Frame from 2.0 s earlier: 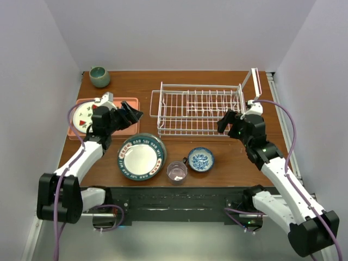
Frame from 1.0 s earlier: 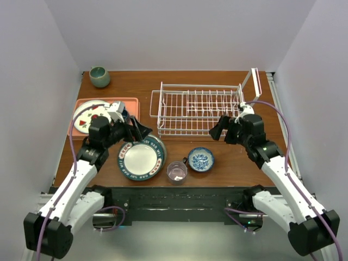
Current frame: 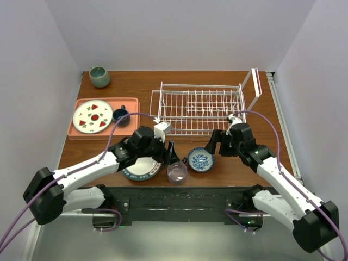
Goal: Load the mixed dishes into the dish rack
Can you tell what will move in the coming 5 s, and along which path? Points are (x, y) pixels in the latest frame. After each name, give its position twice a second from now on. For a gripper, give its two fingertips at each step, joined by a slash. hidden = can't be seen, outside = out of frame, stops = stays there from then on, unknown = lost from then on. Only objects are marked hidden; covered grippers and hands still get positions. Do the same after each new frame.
blue and white patterned bowl: (201, 159) (201, 159) (205, 157) (207, 145) (204, 135) (203, 133) (194, 133) (182, 121) (184, 106) (189, 99) (190, 98)
robot's left gripper: (169, 153)/(179, 160) (166, 147)/(178, 154) (170, 144)/(182, 152) (185, 135)/(194, 148) (202, 132)/(209, 148) (211, 141)/(212, 146) (205, 142)/(205, 144) (198, 123)/(200, 124) (190, 97)/(191, 97) (194, 96)/(195, 96) (195, 94)/(195, 94)
robot's right gripper: (205, 148)/(220, 149) (207, 159)/(217, 161) (213, 159)/(214, 159) (217, 146)/(217, 146) (213, 134)/(214, 134) (214, 135)/(214, 135) (207, 130)/(217, 131) (213, 116)/(229, 120) (212, 122)/(227, 125) (208, 122)/(223, 125) (205, 128)/(219, 131)

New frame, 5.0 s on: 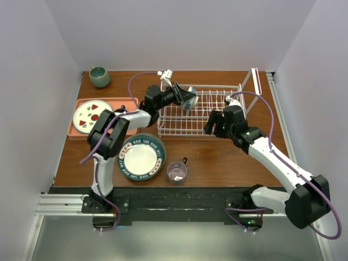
blue and white patterned bowl: (190, 98) (190, 98) (191, 100) (190, 101) (190, 102) (188, 100) (185, 98) (183, 101) stops
robot's left gripper: (195, 94)/(195, 94) (195, 94)/(196, 94) (194, 93)/(195, 93) (193, 97)/(194, 97) (193, 97)/(194, 97) (187, 95)/(190, 94) (178, 93)/(184, 90) (171, 94)/(175, 92) (168, 97)/(174, 94) (169, 97)/(182, 96) (172, 99)/(189, 98)

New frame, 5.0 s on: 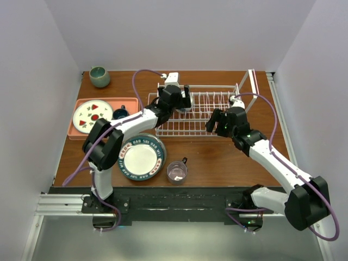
blue and white patterned bowl: (184, 102) (184, 102) (183, 103) (181, 104) (178, 105) (177, 104) (173, 104) (171, 104) (171, 101) stops
robot's left gripper: (172, 98)/(189, 98) (170, 100)/(186, 99) (171, 100)/(184, 98) (167, 104)/(180, 101) (165, 103)/(178, 101) (164, 101)/(177, 99) (160, 99)/(172, 96) (158, 99)/(170, 96) (159, 96)/(171, 94) (160, 93)/(173, 91) (160, 93)/(173, 92)

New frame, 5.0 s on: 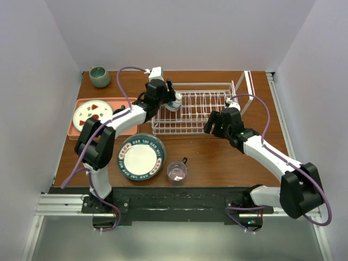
blue and white patterned bowl: (173, 101) (171, 104) (167, 108) (166, 112) (166, 115) (166, 114) (167, 110) stops
robot's left gripper: (160, 94)/(173, 92) (158, 94)/(173, 92) (157, 93)/(173, 92) (162, 101)/(172, 100) (160, 104)/(174, 105) (164, 112)/(171, 112) (166, 105)/(172, 105) (161, 104)/(170, 104) (161, 102)/(177, 104) (155, 104)/(173, 105) (142, 113)/(161, 112)
robot's right gripper: (205, 127)/(218, 131) (205, 127)/(218, 131) (205, 127)/(218, 131) (205, 127)/(218, 131) (205, 127)/(218, 131) (205, 127)/(218, 131) (207, 130)/(221, 134) (208, 131)/(222, 135) (212, 122)/(226, 126) (212, 103)/(227, 107) (197, 118)/(212, 119)

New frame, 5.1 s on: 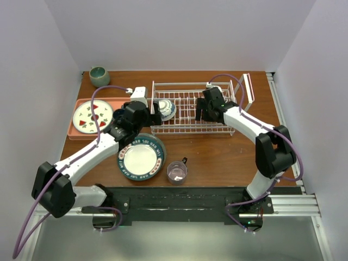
mauve mug with black handle: (177, 172) (177, 172) (177, 172) (177, 172) (177, 172) (177, 172) (177, 172) (177, 172) (177, 172) (179, 170) (182, 157)
robot's left gripper: (142, 114)/(160, 114) (140, 121)/(158, 121) (134, 127)/(153, 127) (132, 131)/(151, 130) (125, 134)/(144, 131) (124, 143)/(142, 139) (126, 142)/(145, 140) (126, 143)/(145, 140) (127, 142)/(146, 141) (129, 142)/(147, 141) (137, 138)/(154, 138)
robot's right gripper: (198, 118)/(211, 119) (203, 116)/(210, 116) (202, 109)/(209, 109) (198, 104)/(213, 105) (194, 98)/(212, 99) (164, 142)/(176, 137) (174, 151)/(187, 145) (176, 155)/(187, 150) (179, 166)/(189, 159) (186, 167)/(186, 167) (190, 153)/(191, 153)

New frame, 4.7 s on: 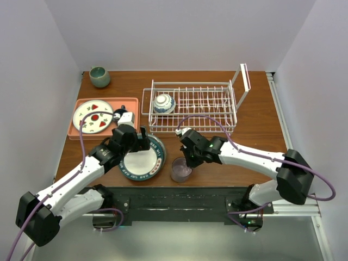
mauve mug with black handle: (182, 169) (182, 147) (183, 140) (179, 154) (178, 160) (177, 156) (177, 151) (177, 148) (177, 147) (177, 147) (175, 144)
robot's left gripper: (130, 142)/(149, 140) (148, 132)/(164, 133) (168, 115)/(177, 124) (178, 128)/(179, 138) (180, 143)/(179, 147) (181, 140)/(181, 141) (179, 133)/(179, 134) (179, 133)/(179, 134) (176, 132)/(177, 132) (176, 133)/(177, 134) (171, 126)/(172, 127)
robot's right gripper: (188, 164)/(189, 164) (190, 142)/(191, 142) (192, 133)/(192, 132) (184, 144)/(184, 143) (181, 150)/(182, 149) (182, 146)/(182, 146) (177, 139)/(181, 133) (177, 139)/(191, 125) (189, 138)/(205, 128) (184, 123)/(200, 115) (176, 128)/(188, 122)

